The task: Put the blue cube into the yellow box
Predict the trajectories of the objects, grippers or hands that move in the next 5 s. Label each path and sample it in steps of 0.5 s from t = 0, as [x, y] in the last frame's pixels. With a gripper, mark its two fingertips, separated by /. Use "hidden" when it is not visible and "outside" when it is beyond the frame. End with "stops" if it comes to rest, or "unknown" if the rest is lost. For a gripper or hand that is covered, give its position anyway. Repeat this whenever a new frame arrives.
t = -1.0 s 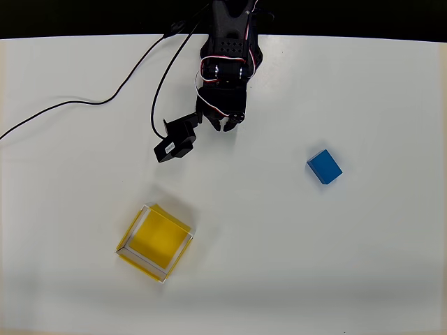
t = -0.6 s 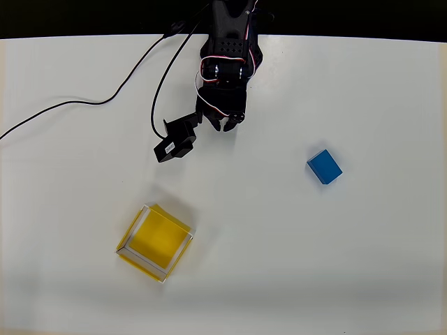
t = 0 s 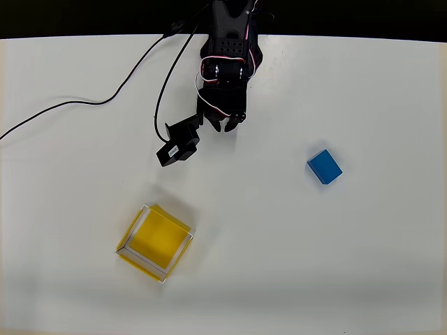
blue cube: [325, 167] [325, 167] [325, 167] [325, 167] [325, 167] [325, 167] [325, 167] [323, 169] [312, 176] [247, 202] [182, 229]
gripper: [220, 131]/[221, 131] [233, 152]/[257, 152] [268, 168]/[308, 163] [294, 183]/[333, 176] [306, 179]/[341, 170] [318, 172]/[352, 161] [314, 171]/[345, 161] [313, 170]/[330, 164] [301, 177]/[317, 171] [235, 227]/[254, 224] [157, 247]/[177, 248]

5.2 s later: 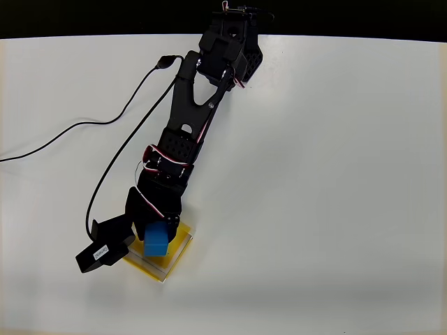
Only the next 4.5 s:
blue cube: [156, 239] [141, 241] [146, 247] stops
gripper: [143, 243]/[163, 245] [132, 238]/[151, 242] [129, 249]/[157, 260] [167, 247]/[190, 252] [218, 224]/[242, 223] [225, 194]/[247, 192] [216, 169]/[236, 168] [217, 145]/[223, 144] [219, 132]/[219, 132] [218, 130]/[218, 130]

